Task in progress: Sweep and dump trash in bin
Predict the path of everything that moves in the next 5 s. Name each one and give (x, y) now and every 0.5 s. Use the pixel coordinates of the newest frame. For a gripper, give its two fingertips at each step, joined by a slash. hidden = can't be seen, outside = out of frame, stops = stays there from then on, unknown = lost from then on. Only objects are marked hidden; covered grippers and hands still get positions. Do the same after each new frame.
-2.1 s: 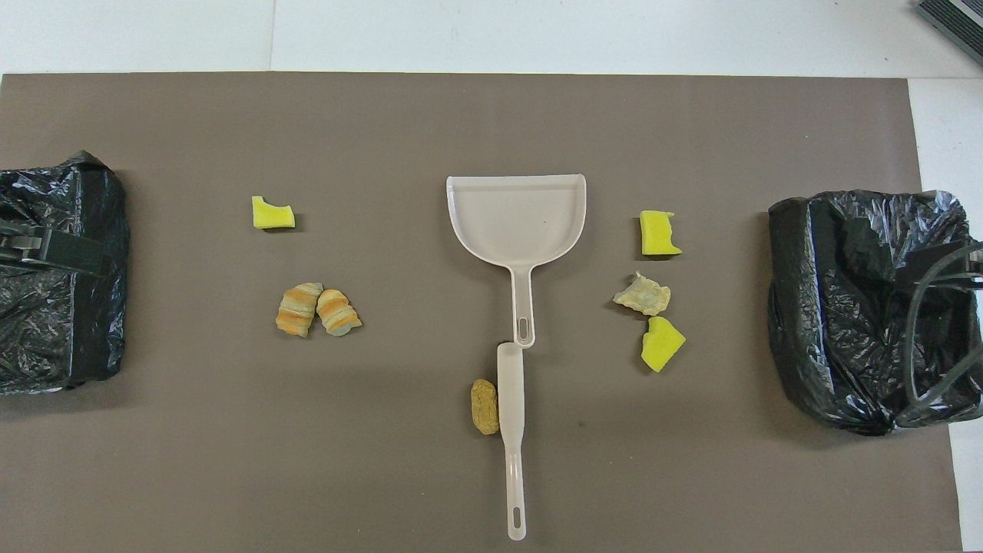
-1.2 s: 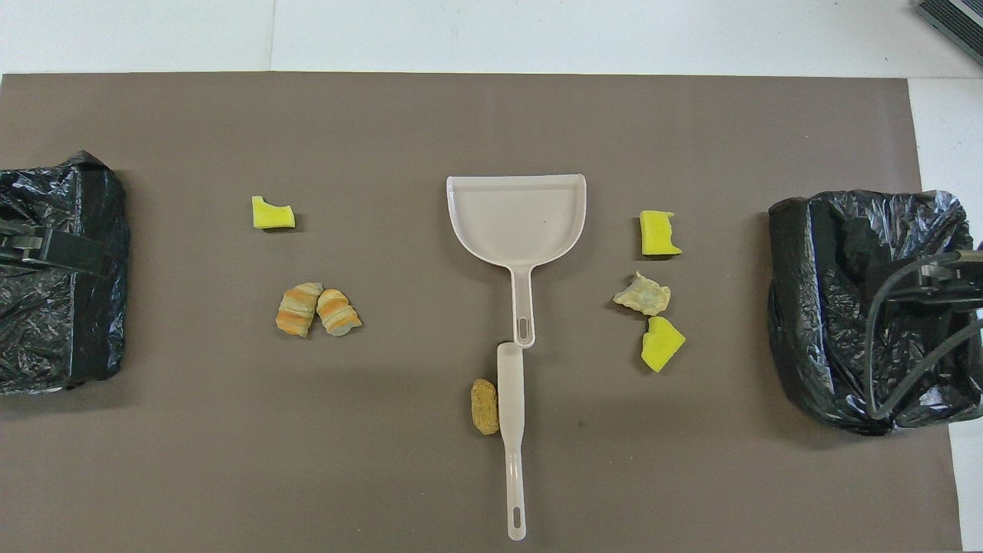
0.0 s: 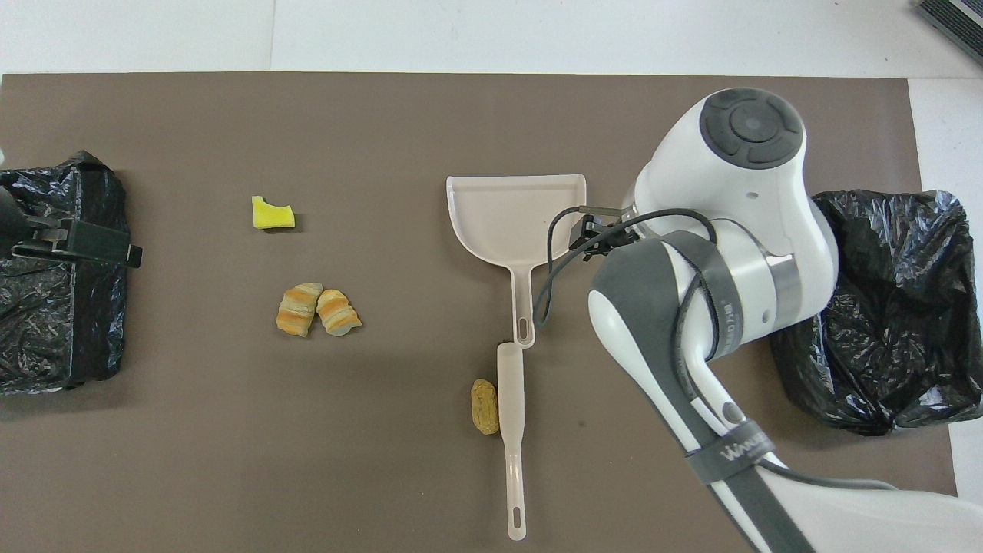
beige dustpan: (518, 238) (518, 238) (518, 238) (528, 230) (541, 226) (561, 230) (580, 234) (592, 237) stops
robot's left gripper: (135, 255)/(57, 251) (222, 263)/(153, 254) (259, 283)/(193, 271) (271, 289)/(205, 276) (315, 318)/(252, 299) (418, 371)/(357, 355) (518, 440)/(459, 431) (546, 473)/(489, 465) (531, 465)/(499, 461) (523, 466)/(500, 464) (515, 471)/(498, 470)
robot's right gripper: (632, 265)/(568, 255) (549, 300)/(491, 299) (547, 312)/(492, 309) (528, 306)/(509, 304) (565, 284)/(546, 284) (661, 258)/(645, 270) (691, 233)/(687, 252) (681, 221)/(682, 240) stops

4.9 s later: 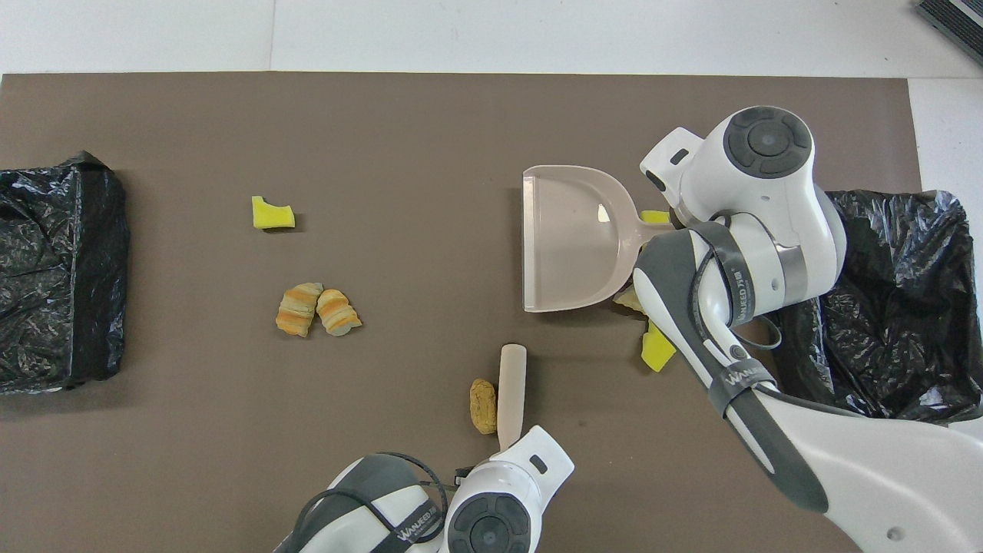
beige dustpan: (591, 238) (585, 245) (587, 254) (587, 258) (587, 260) (575, 263) (525, 274) (523, 276) (520, 278) (518, 281) (518, 289)
beige hand brush: (508, 435) (489, 416) (420, 377) (472, 430) (455, 433) (403, 380) (314, 313) (301, 330) (289, 347) (299, 357) (368, 352)
striped croissant piece: (298, 309) (298, 309) (298, 309) (298, 309) (298, 309) (298, 309) hidden hidden (303, 303) (317, 303) (382, 293)
striped croissant piece: (338, 312) (338, 312) (338, 312) (338, 312) (338, 312) (337, 311) (333, 307) (335, 307) (336, 306) (351, 302) (414, 289)
brown oval nugget: (484, 406) (484, 406) (484, 406) (478, 400) (455, 380) (408, 337) (343, 286) (380, 304) (417, 322) (432, 329) (430, 329)
robot's left gripper: (518, 469)/(501, 468) (497, 450)/(479, 451) (431, 412)/(413, 413) (489, 511)/(472, 503) (445, 473)/(430, 465) (372, 393)/(357, 389) (310, 348)/(292, 347) (204, 336)/(186, 341) (264, 372)/(248, 378) (336, 383)/(321, 390) (395, 378)/(380, 384)
robot's right gripper: (680, 222)/(680, 241) (672, 228)/(673, 247) (672, 233)/(674, 251) (674, 237)/(675, 255) (673, 239)/(675, 258) (646, 247)/(647, 266) (610, 263)/(610, 282) (604, 269)/(604, 287) stops

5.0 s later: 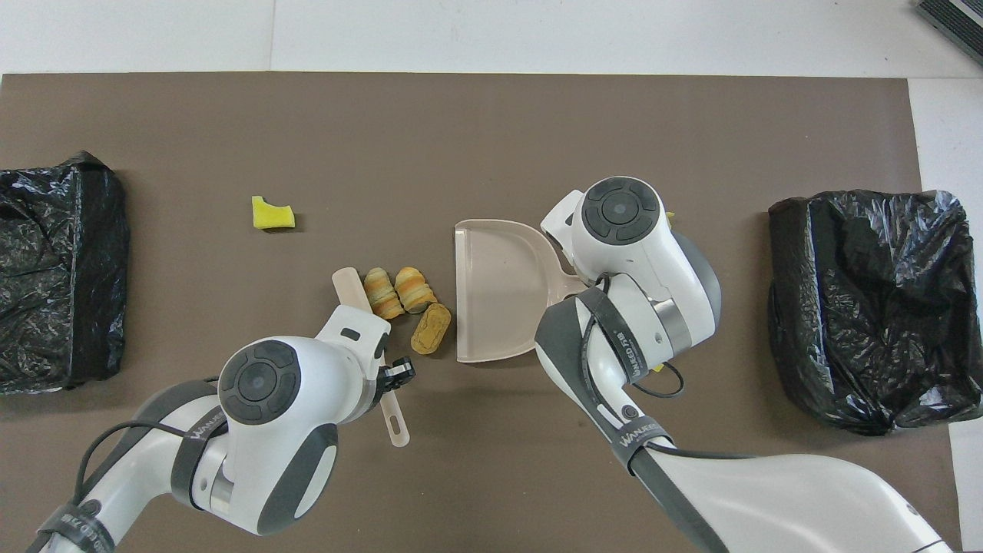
beige dustpan: (518, 289) (518, 289) (518, 289) (518, 289) (518, 291) (518, 293) (518, 293) (518, 293) (518, 293) (518, 293) (571, 268)
beige hand brush: (369, 352) (432, 350) (419, 332) (294, 257) (208, 239) (292, 273) (364, 311) (427, 338) (461, 349) (414, 325) (393, 324)
yellow sponge piece: (272, 214) (272, 214) (272, 214) (272, 214) (284, 220) (341, 250) (396, 285) (458, 303) (499, 302) (493, 301) (543, 275)
striped croissant piece: (382, 293) (398, 291) (399, 290) (399, 290) (399, 290) (399, 290) (424, 312) (492, 325) (522, 321) (522, 321) (572, 299)
striped croissant piece: (415, 289) (434, 286) (435, 286) (435, 286) (435, 286) (435, 286) (456, 295) (517, 295) (521, 272) (521, 272) (574, 248)
brown oval nugget: (430, 329) (449, 326) (454, 324) (451, 324) (450, 325) (451, 326) (462, 335) (530, 327) (547, 289) (547, 289) (605, 267)
robot's left gripper: (395, 378)/(380, 384) (456, 379)/(441, 384) (413, 340)/(397, 345) (282, 275)/(266, 279) (205, 273)/(189, 273) (291, 302)/(276, 298) (368, 345)/(352, 344) (440, 372)/(424, 372) (473, 382)/(457, 383) (411, 348)/(396, 350) (402, 356)/(386, 359)
robot's right gripper: (603, 274)/(604, 292) (603, 274)/(604, 293) (603, 275)/(604, 293) (604, 275)/(604, 294) (604, 276)/(605, 295) (605, 278)/(605, 296) (605, 278)/(606, 297) (605, 279)/(606, 297) (605, 279)/(606, 297) (607, 278)/(608, 296) (679, 256)/(678, 276)

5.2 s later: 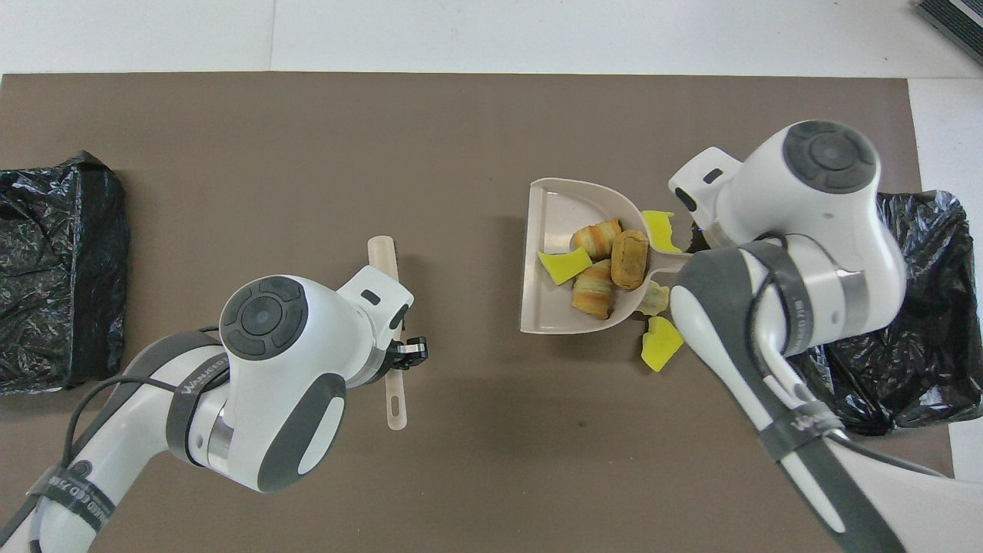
beige dustpan: (593, 258) (751, 248) (927, 279) (960, 296) (970, 301) (970, 306) (976, 314) (978, 327) (978, 314) (976, 311) (965, 313)
beige hand brush: (389, 326) (443, 387) (490, 449) stops
yellow sponge piece: (564, 264) (714, 256) (888, 284) (924, 297) (922, 302) (868, 308) (866, 307) (871, 304) stops
striped croissant piece: (593, 290) (743, 286) (918, 315) (957, 324) (962, 324) (921, 327) (906, 339) (893, 350) (902, 348) stops
striped croissant piece: (596, 238) (750, 231) (924, 259) (959, 269) (956, 268) (923, 268) (935, 275) (941, 288) (921, 279) (876, 271) (860, 266)
brown oval nugget: (628, 258) (787, 255) (962, 286) (981, 298) hidden (957, 295) (926, 312) (831, 330) stops
robot's left gripper: (417, 370)/(400, 373) (483, 455)/(467, 457) (502, 480)/(485, 483) (506, 432)/(449, 445) (433, 343)/(372, 353) (321, 278)/(255, 278) (183, 264)/(114, 255) (135, 269)/(57, 259) (118, 269)/(35, 266) (100, 264)/(13, 259) (89, 256)/(1, 251)
robot's right gripper: (727, 250)/(726, 270) (918, 256)/(917, 277) outside outside outside outside outside outside outside outside outside

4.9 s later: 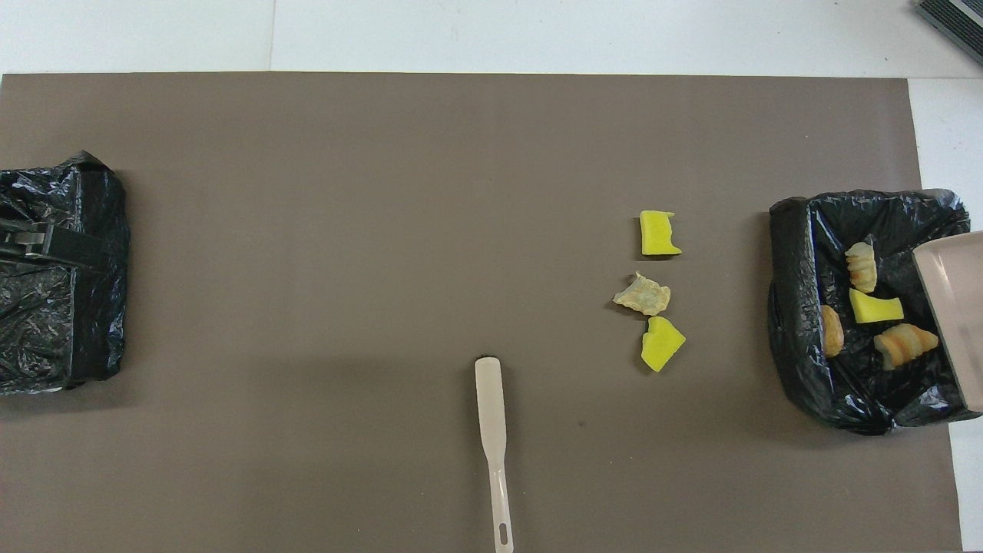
beige dustpan: (980, 318) (811, 251) (635, 199) (518, 201) (471, 212) stops
beige hand brush: (493, 449) (493, 449) (493, 449) (493, 449) (493, 449) (493, 449) (493, 449) (493, 449) (493, 449) (498, 443) (550, 425)
robot's left gripper: (89, 259)/(2, 254) (91, 247)/(3, 243) (95, 249)/(7, 243) (97, 251)/(11, 245) (108, 255)/(22, 249) (133, 252)/(50, 243) (204, 231)/(129, 218) (335, 217)/(269, 205) (448, 237)/(387, 230) (500, 275)/(442, 273) (506, 275)/(450, 276)
robot's right gripper: outside (958, 281)/(946, 305) (698, 279)/(678, 289) (543, 270)/(523, 272) (484, 281)/(465, 281) (505, 279)/(455, 277) (565, 348)/(499, 352) (572, 466)/(510, 476) (532, 484)/(474, 491) (514, 487)/(494, 489) (546, 469)/(529, 469)

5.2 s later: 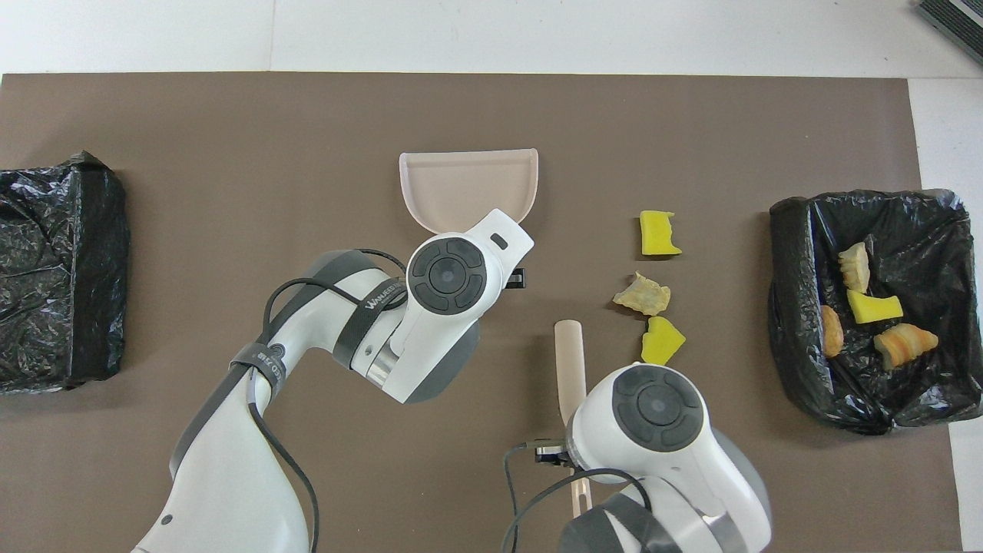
beige dustpan: (470, 212) (470, 212) (443, 200) (414, 186) (406, 219) (396, 259) (413, 290) (425, 309) (435, 320) (443, 329) (444, 330)
beige hand brush: (574, 418) (700, 361) (691, 362) (673, 365) (673, 352) (673, 335) (700, 288) (711, 262) (664, 312) (591, 363) (519, 381)
yellow sponge piece: (659, 233) (659, 233) (659, 233) (659, 233) (659, 233) (659, 233) (659, 233) (657, 233) (623, 277) (560, 321) (489, 335)
pale crumpled pastry scrap: (642, 295) (642, 295) (635, 296) (627, 298) (598, 301) (564, 304) (564, 304) (564, 304) (562, 305) (529, 311) (467, 323)
yellow sponge piece: (662, 343) (662, 343) (650, 345) (638, 347) (608, 346) (573, 344) (573, 344) (573, 344) (573, 344) (538, 355) (469, 376)
robot's left gripper: (505, 275)/(451, 277) (487, 277)/(468, 278) (455, 261)/(436, 263) (394, 250)/(374, 246) (335, 261)/(320, 247) (304, 288)/(300, 269) (326, 316)/(325, 297) (332, 327)/(331, 307) (340, 340)/(339, 321) (350, 345)/(349, 326) (354, 348)/(353, 329)
robot's right gripper: (581, 460)/(564, 460) (719, 400)/(701, 402) (735, 406)/(718, 409) (675, 406)/(660, 406) (611, 393)/(596, 392) (694, 372)/(676, 372) (769, 299)/(752, 305) (700, 317)/(686, 324) (669, 374)/(654, 378) (616, 409)/(601, 411) (530, 423)/(515, 424)

